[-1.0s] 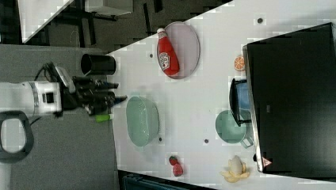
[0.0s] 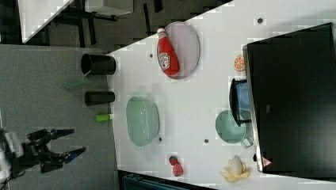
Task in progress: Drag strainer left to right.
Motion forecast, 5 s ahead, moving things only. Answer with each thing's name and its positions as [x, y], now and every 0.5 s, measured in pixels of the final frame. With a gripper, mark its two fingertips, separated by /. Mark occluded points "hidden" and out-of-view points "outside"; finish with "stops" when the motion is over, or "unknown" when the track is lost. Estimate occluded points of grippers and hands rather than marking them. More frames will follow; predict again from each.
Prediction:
green oval strainer: [142, 121] [142, 121] [142, 121] [143, 122] [145, 122] [147, 122] [150, 123] [159, 121] [173, 119] [185, 117] [194, 117]
black robot gripper: [74, 131]/[86, 149] [99, 128]/[107, 145] [116, 121]/[122, 138] [128, 119]/[132, 136] [138, 117]/[142, 135] [148, 114]/[151, 134] [154, 113]/[156, 134] [164, 108]/[166, 130] [179, 105]/[181, 130] [193, 103]/[195, 129] [203, 101]/[205, 128]

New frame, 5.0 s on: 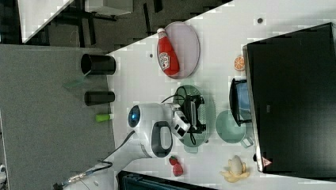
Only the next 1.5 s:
black robot gripper: [204, 101]/[206, 128] [179, 104]/[183, 130] [147, 107]/[154, 133] [124, 109]/[133, 135]

